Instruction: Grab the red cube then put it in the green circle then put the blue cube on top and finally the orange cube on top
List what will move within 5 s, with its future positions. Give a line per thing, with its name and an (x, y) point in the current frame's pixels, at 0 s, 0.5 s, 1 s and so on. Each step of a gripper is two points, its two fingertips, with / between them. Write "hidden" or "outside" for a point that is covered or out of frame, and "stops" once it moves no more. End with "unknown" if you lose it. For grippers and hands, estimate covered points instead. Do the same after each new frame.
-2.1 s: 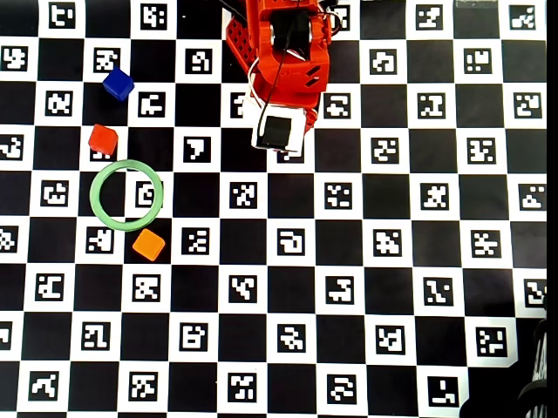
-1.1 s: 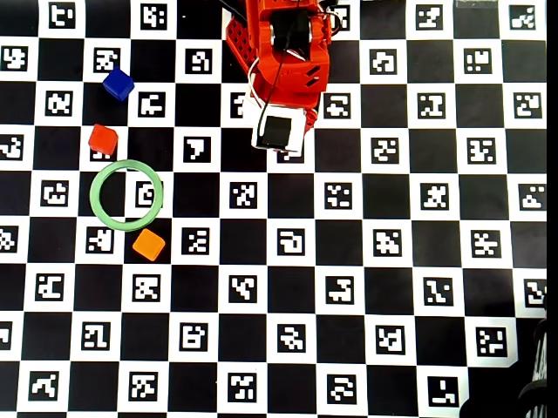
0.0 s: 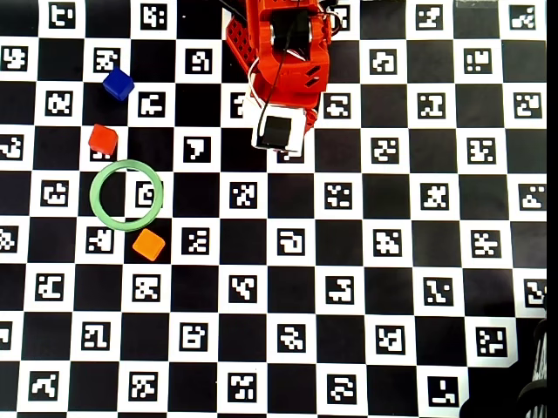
red robot gripper: (284, 120)/(285, 113) (284, 120)/(285, 113) (284, 120)/(285, 113) (284, 120)/(285, 113) (284, 120)/(285, 113) (288, 131)/(285, 122) (263, 157)/(261, 138) (173, 178)/(186, 130) (85, 168)/(109, 105) (69, 161)/(91, 102) (76, 170)/(96, 117)

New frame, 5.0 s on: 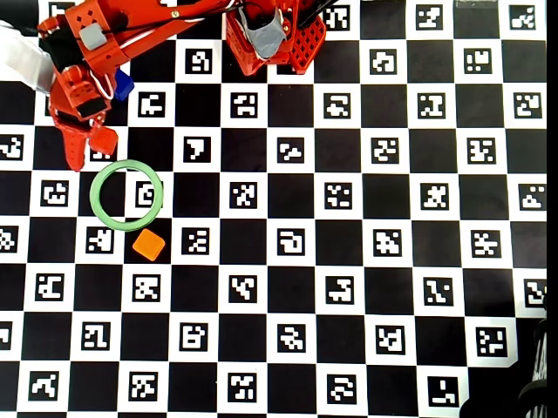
red cube: (103, 139) (103, 139) (103, 139) (104, 139) (105, 139) (97, 135) (90, 131) (99, 145) (117, 171) (121, 183) (124, 187)
red robot gripper: (76, 170)/(96, 117) (78, 175)/(99, 121) (81, 179)/(103, 126) (89, 168)/(105, 127) (99, 153)/(107, 126) (91, 149)/(101, 122) (82, 145)/(94, 118) (91, 162)/(103, 131) (112, 189)/(119, 157) (117, 201)/(123, 169) (119, 206)/(125, 173)

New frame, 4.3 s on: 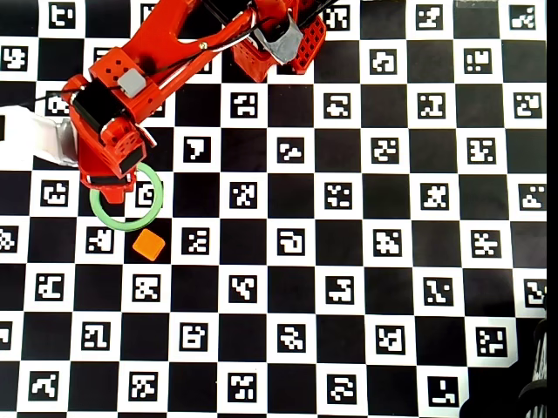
red cube: (120, 181) (123, 185) (125, 190) (127, 193) stops
red robot gripper: (116, 199)/(122, 167) (118, 204)/(124, 172) (120, 208)/(126, 176) (122, 214)/(128, 179) (121, 224)/(128, 179) (119, 234)/(128, 179) (115, 237)/(124, 176) (98, 230)/(112, 169) (87, 195)/(109, 137) (78, 154)/(107, 98) (74, 118)/(109, 66)

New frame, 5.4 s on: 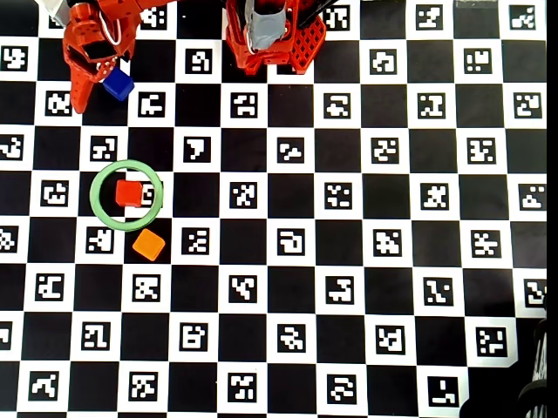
blue cube: (119, 84) (119, 84) (119, 84) (119, 84) (119, 85) (125, 89) (130, 93) (126, 102) (110, 129) (116, 165) (118, 182)
red robot gripper: (78, 112)/(115, 64) (93, 115)/(124, 67) (89, 118)/(124, 71) (88, 119)/(125, 72) (108, 101)/(126, 74) (114, 105)/(131, 78) (119, 109)/(136, 81) (117, 119)/(132, 90) (103, 147)/(114, 116) (112, 183)/(119, 151) (114, 201)/(120, 168)

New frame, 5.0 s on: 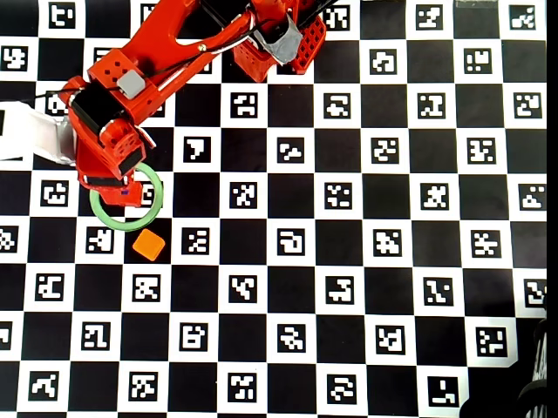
blue cube: (118, 182) (124, 189) hidden hidden (127, 191) (127, 191) hidden hidden hidden hidden hidden
red robot gripper: (114, 201)/(120, 168) (122, 206)/(126, 175) (124, 208)/(127, 177) (125, 207)/(127, 177) (119, 234)/(126, 176) (113, 234)/(122, 172) (100, 246)/(124, 178) (91, 259)/(127, 188) (99, 281)/(134, 211) (114, 284)/(145, 222) (121, 284)/(150, 226)

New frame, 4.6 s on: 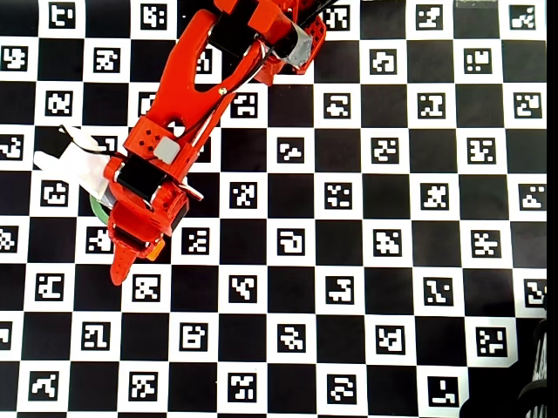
red robot gripper: (117, 284)/(147, 224) (122, 284)/(150, 227) (127, 283)/(153, 229) (133, 279)/(155, 232) (143, 259)/(156, 233) (147, 253)/(159, 227) (147, 247)/(159, 219) (131, 222)/(137, 191) (125, 206)/(129, 173) (124, 199)/(127, 168) (123, 195)/(125, 165)

